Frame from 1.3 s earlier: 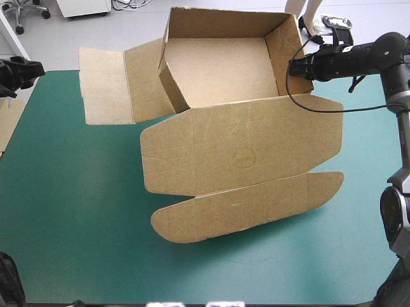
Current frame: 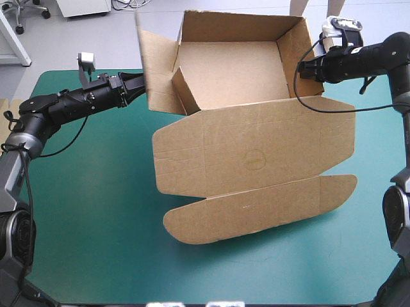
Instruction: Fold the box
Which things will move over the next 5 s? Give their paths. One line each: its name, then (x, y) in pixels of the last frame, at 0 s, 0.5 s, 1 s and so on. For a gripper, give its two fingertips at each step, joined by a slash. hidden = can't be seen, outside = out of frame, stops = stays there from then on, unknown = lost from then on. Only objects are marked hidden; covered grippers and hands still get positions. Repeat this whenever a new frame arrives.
brown cardboard box: (250, 129) (245, 138) (241, 147) (236, 154) (229, 157) (221, 160) (213, 167) (221, 169) (221, 172) stops
left gripper: (160, 77)/(160, 82) (165, 77)/(165, 82) (169, 77)/(169, 82) (171, 79)/(171, 84) (169, 85)/(169, 90) (166, 91)/(166, 96) (163, 95)/(162, 98) (165, 104)/(163, 107) (166, 109)/(163, 112) (168, 112)/(163, 115) (171, 114)/(165, 116)
right gripper: (301, 68)/(306, 73) (293, 74)/(298, 78) (285, 80)/(290, 84) (277, 85)/(283, 89) (272, 90)/(277, 93) (267, 95)/(272, 98) (261, 104)/(266, 106) (266, 108)/(271, 110) (265, 114)/(270, 116) (264, 119)/(269, 120) (264, 120)/(269, 121)

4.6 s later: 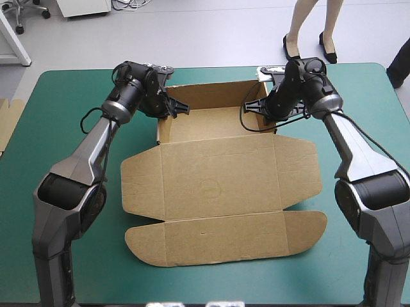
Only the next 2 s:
left gripper: (168, 113)/(163, 115) (172, 114)/(165, 116) (173, 115)/(166, 117) (173, 118)/(165, 119) (174, 122)/(163, 122)

